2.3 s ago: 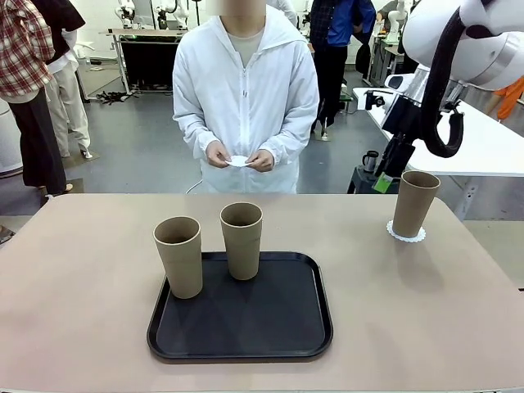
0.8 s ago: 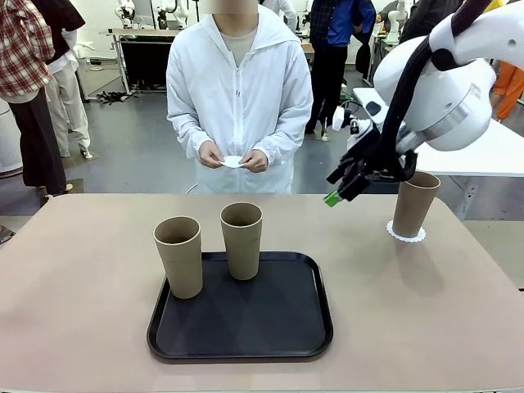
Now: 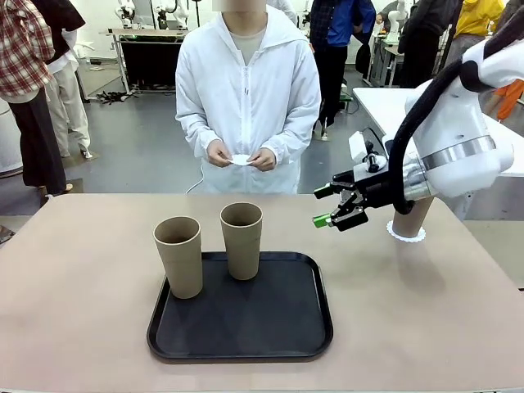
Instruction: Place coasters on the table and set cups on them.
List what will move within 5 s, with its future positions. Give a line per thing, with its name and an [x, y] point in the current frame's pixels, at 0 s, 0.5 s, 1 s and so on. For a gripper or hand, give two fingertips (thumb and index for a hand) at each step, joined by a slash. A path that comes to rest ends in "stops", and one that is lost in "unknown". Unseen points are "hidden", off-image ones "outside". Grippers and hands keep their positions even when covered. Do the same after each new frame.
robot's right gripper: [315, 198]/[314, 224] [310, 206]/[310, 230] [312, 204]/[311, 228] [305, 195]/[301, 217] [292, 217]/[290, 241] [274, 227]/[273, 251] [265, 232]/[264, 255] [257, 234]/[256, 256] [249, 236]/[248, 259] [242, 238]/[242, 261] [235, 242]/[235, 264]

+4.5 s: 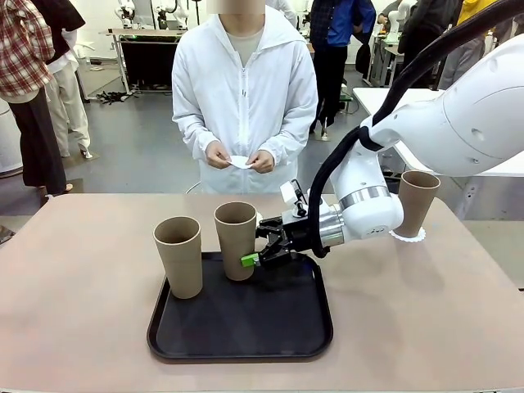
brown cup: [237, 240] [237, 241] [235, 235] [236, 225] [244, 201] [251, 178] [254, 172] [252, 178] [245, 185] stops
robot's right gripper: [242, 238]/[242, 261] [235, 242]/[235, 264] [225, 246]/[225, 255] [226, 224]/[227, 243] [240, 174]/[239, 188] [250, 171]/[249, 182] [248, 173]/[247, 183] [247, 179]/[247, 191] [238, 188]/[239, 202] [238, 186]/[239, 200] [238, 191]/[239, 205]

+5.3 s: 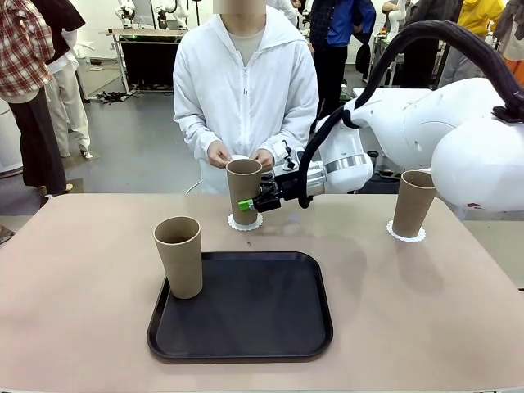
robot's right gripper: [238, 192]/[239, 206] [238, 195]/[239, 208] [239, 196]/[240, 208] [240, 195]/[241, 210] [240, 198]/[241, 212] [244, 197]/[245, 210] [254, 197]/[253, 209] [263, 196]/[261, 208] [291, 191]/[279, 199] [306, 177]/[285, 185] [313, 171]/[289, 178]

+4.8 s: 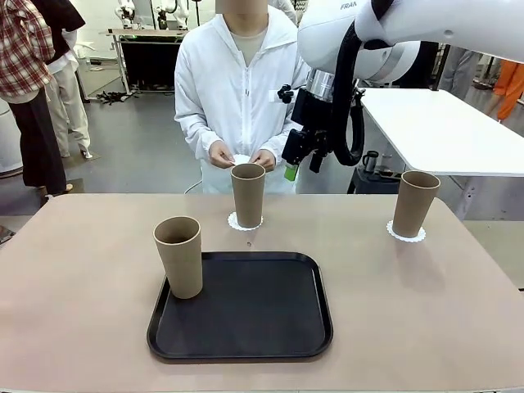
robot's right gripper: [313, 172]/[289, 179] [312, 171]/[288, 178] [312, 171]/[288, 178] [317, 170]/[291, 177] [387, 187]/[345, 185] [457, 222]/[412, 209] [462, 222]/[417, 210] [465, 216]/[424, 198] [522, 181]/outside [515, 213]/outside [520, 231]/outside

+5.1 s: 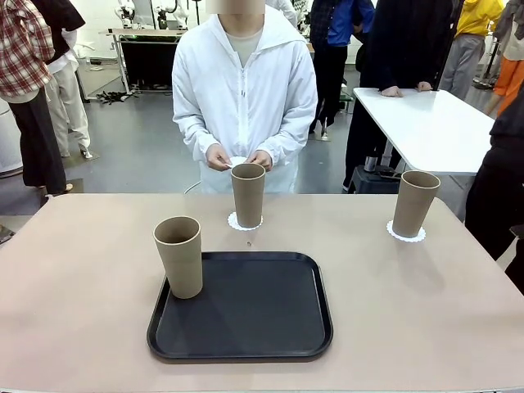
white paper coaster: [237, 163] [224, 160] [148, 187] [87, 238] [82, 242] stops
hand on the left: [231, 163]/[229, 168] [210, 159]/[215, 165] [139, 182]/[138, 185] [80, 230]/[69, 227] [97, 222]/[88, 220] [199, 169]/[203, 170] [240, 161]/[239, 171] [241, 163]/[240, 172] [240, 174]/[239, 183] [237, 189]/[236, 197] outside
hand on the right: [246, 163]/[248, 168] [237, 156]/[241, 162] [236, 153]/[233, 160] [240, 153]/[238, 161] [239, 154]/[237, 163] [230, 157]/[228, 165] [229, 155]/[225, 165] [229, 155]/[226, 166] [243, 170]/[242, 180] [262, 190]/[264, 198] outside
robot's left gripper: outside outside outside outside outside outside outside outside/[3, 194] [53, 175]/[53, 163] [62, 224]/[71, 188] [62, 225]/[72, 190]
robot's right gripper: [516, 233]/outside [511, 235]/[521, 197] stops

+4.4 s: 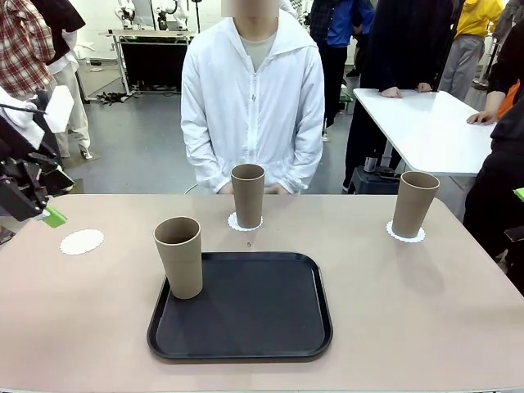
robot's left gripper: [60, 223]/[69, 188] [61, 223]/[70, 188] [80, 248]/[99, 219] [103, 252]/[123, 225] [123, 253]/[133, 227] [123, 253]/[131, 228] [124, 254]/[133, 228] [130, 264]/[141, 236] [146, 265]/[155, 237] [159, 272]/[169, 245] [164, 277]/[175, 249]

